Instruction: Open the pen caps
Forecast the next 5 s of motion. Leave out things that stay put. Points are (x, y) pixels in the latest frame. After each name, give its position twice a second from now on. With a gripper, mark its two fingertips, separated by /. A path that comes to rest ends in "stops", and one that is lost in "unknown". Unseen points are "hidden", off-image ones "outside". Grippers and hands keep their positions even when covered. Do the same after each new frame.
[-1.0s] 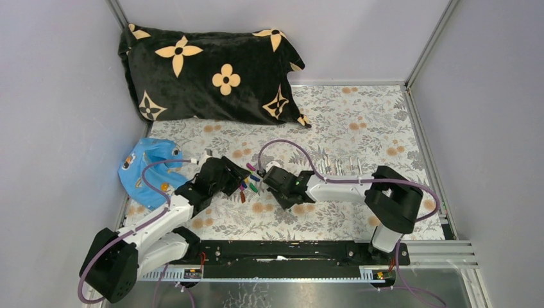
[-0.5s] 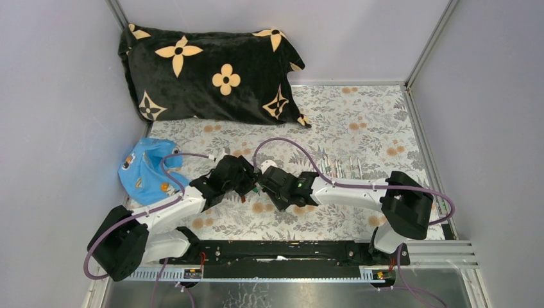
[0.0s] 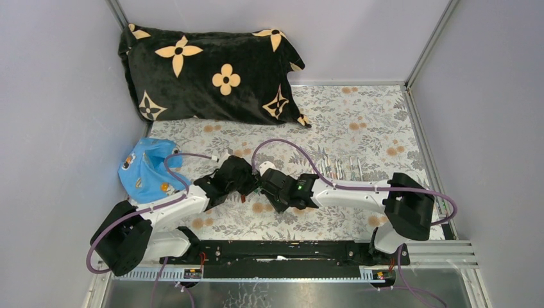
robot's left gripper: (260, 184)/(266, 177) (263, 180)/(265, 179) (267, 179)/(268, 178) (268, 177)/(269, 175) (259, 171)/(261, 170) (264, 173)/(265, 171) (268, 171)/(270, 170) (266, 171)/(267, 170) (257, 169)/(258, 168) (250, 173)/(251, 172) (245, 179)/(250, 175)
robot's right gripper: (274, 205)/(276, 203) (275, 203)/(277, 201) (268, 201)/(275, 195) (271, 197)/(273, 195) (283, 204)/(285, 203) (271, 200)/(281, 192) (268, 199)/(279, 190) (274, 195)/(277, 192) (285, 203)/(288, 201) (295, 190)/(298, 188) (299, 187)/(304, 185)

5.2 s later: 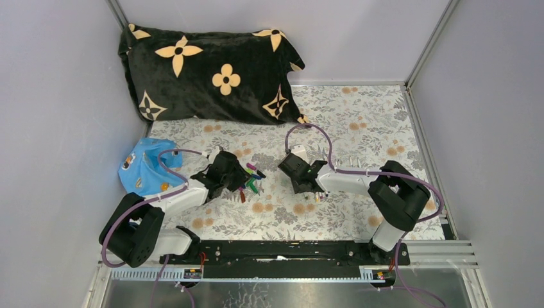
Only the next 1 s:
robot's left gripper: (244, 180)/(250, 175) (240, 177)/(250, 168) (223, 165)/(241, 155)
robot's right gripper: (297, 187)/(306, 184) (295, 183)/(311, 178) (303, 165)/(331, 161)

